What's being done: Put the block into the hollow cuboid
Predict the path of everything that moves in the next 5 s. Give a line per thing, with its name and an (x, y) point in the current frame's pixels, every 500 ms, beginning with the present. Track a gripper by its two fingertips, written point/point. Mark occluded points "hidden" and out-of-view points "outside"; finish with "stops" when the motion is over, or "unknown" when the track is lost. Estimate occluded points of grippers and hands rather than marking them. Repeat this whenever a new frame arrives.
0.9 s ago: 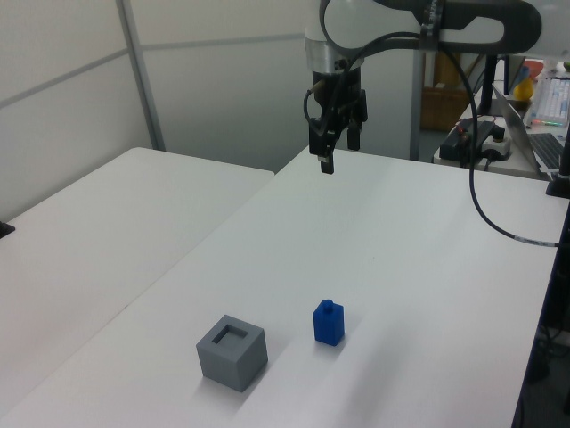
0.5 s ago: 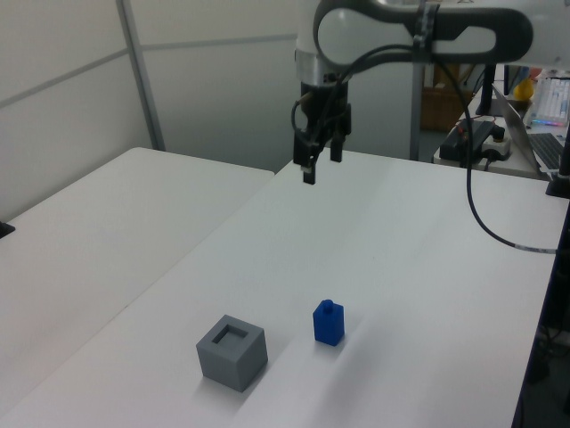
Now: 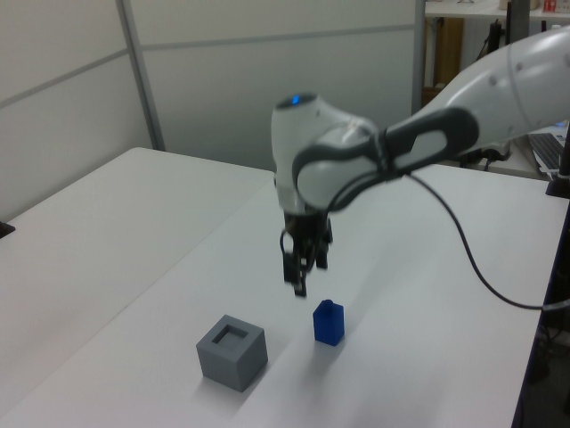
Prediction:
blue block: (329, 323) (329, 323) (336, 319) (311, 271) (254, 289) (233, 313) (225, 326) (226, 329) (231, 331) stops
gripper: (322, 270)/(302, 295) (331, 304)/(314, 331) (340, 314)/(331, 330) (324, 256)/(314, 271) (264, 280)/(250, 296) (238, 306)/(222, 323) (236, 314)/(218, 330) (236, 321)/(217, 336) (241, 320)/(223, 336) stops

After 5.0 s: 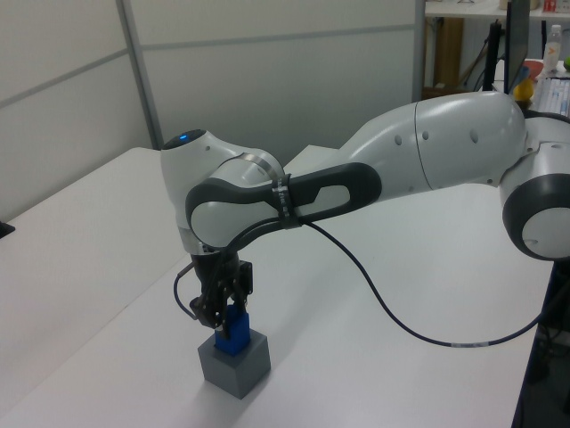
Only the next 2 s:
gripper: (241, 321)/(225, 337) (247, 313)/(220, 339) (283, 222)/(252, 249) (373, 142)/(352, 161) (374, 156)/(353, 177)

